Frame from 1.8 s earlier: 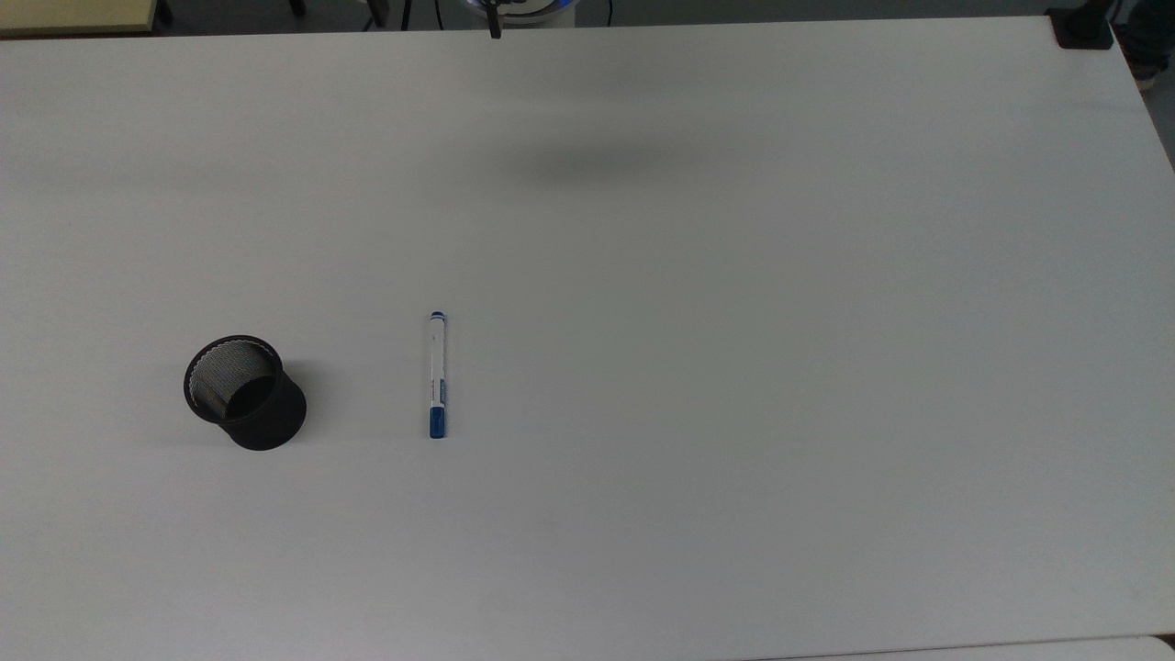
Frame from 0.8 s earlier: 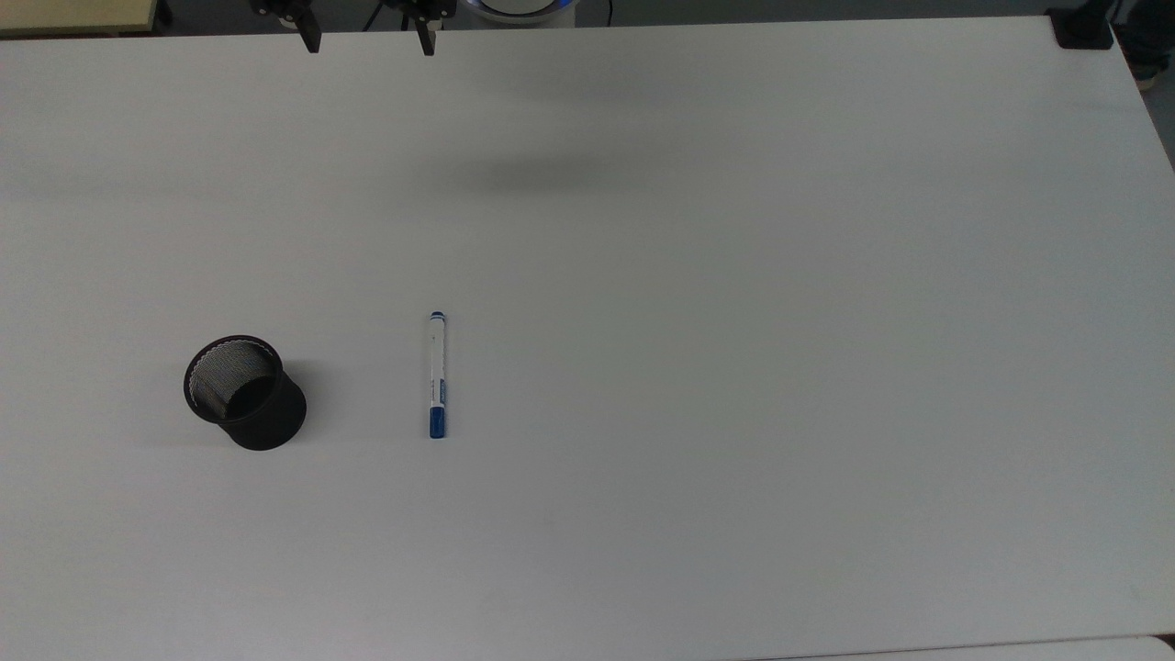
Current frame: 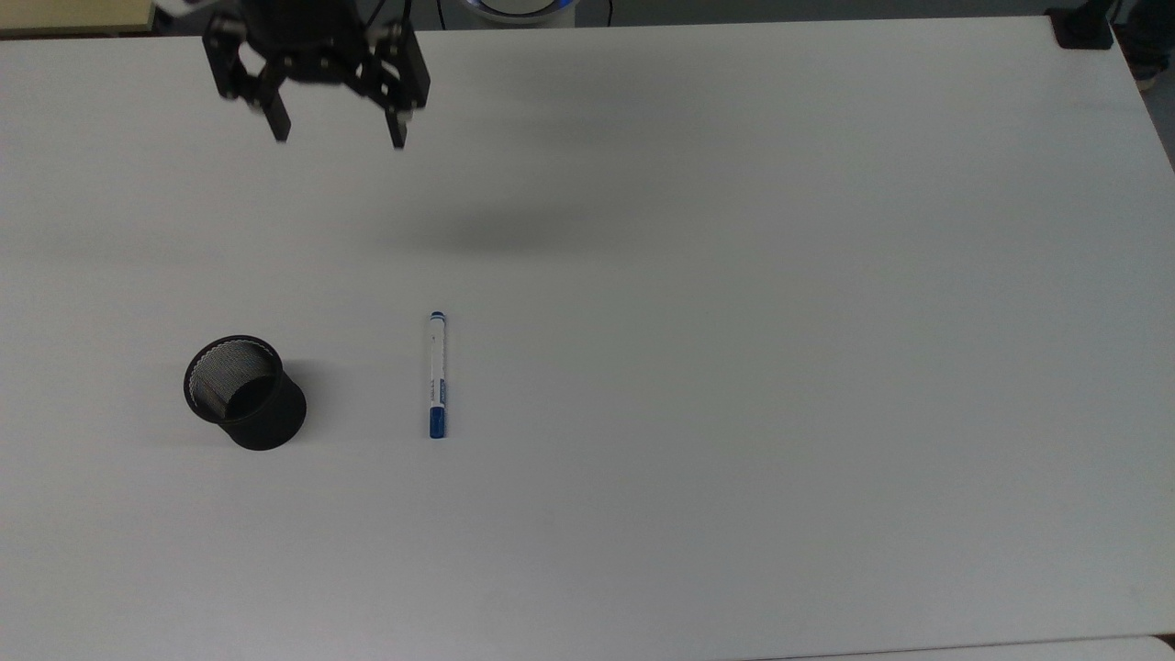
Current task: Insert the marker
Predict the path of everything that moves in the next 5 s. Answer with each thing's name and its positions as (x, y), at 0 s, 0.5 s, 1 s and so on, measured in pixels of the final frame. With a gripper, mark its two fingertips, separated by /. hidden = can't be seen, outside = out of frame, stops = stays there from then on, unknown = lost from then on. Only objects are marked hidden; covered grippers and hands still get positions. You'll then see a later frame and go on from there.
gripper: (289, 139)/(395, 144) (316, 264)/(410, 266) (357, 343)/(438, 341) (383, 379)/(453, 376) (394, 406)/(454, 403) (410, 415)/(459, 412) (421, 422)/(456, 420) (425, 425)/(447, 424) (420, 425)/(451, 423) (425, 426)/(445, 425) (427, 428)/(442, 428)

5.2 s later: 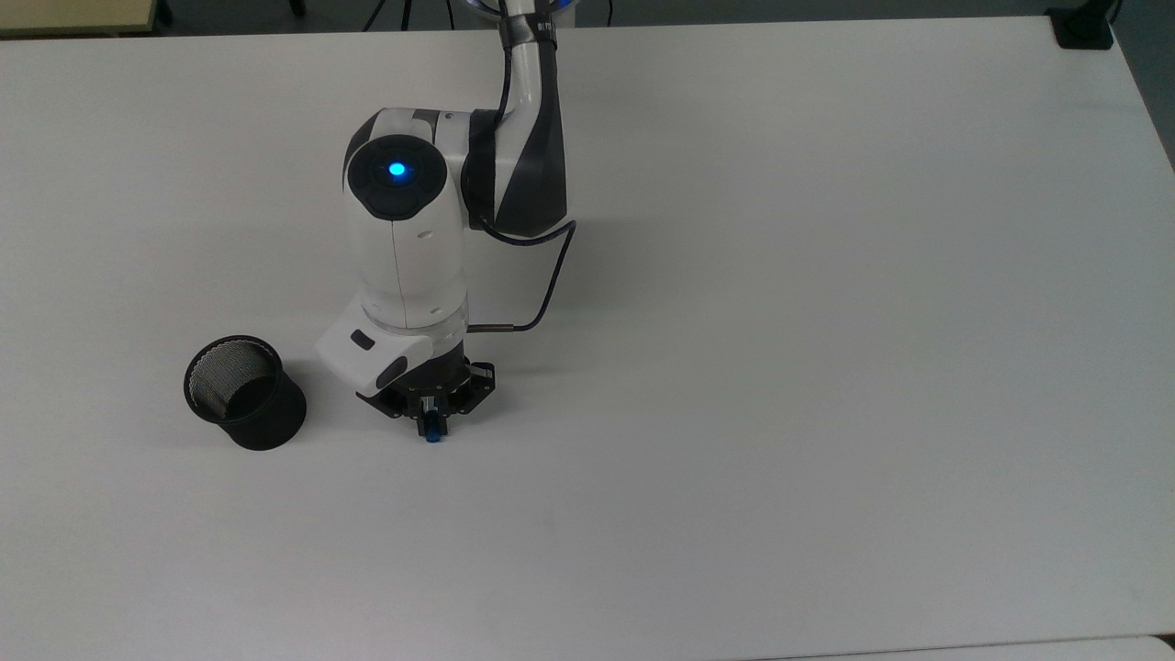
blue and white marker: (433, 378) (412, 368) (306, 364) (203, 372) (166, 354) (162, 352) (185, 366) (231, 391) stops
gripper: (426, 429)/(442, 428) (402, 422)/(420, 421) (283, 410)/(304, 412) (152, 401)/(173, 406) (105, 365)/(125, 371) (111, 365)/(128, 371) (137, 383)/(157, 389) (116, 365)/(193, 391) (179, 381)/(250, 406) (317, 335)/(389, 362) (364, 164)/(453, 189)

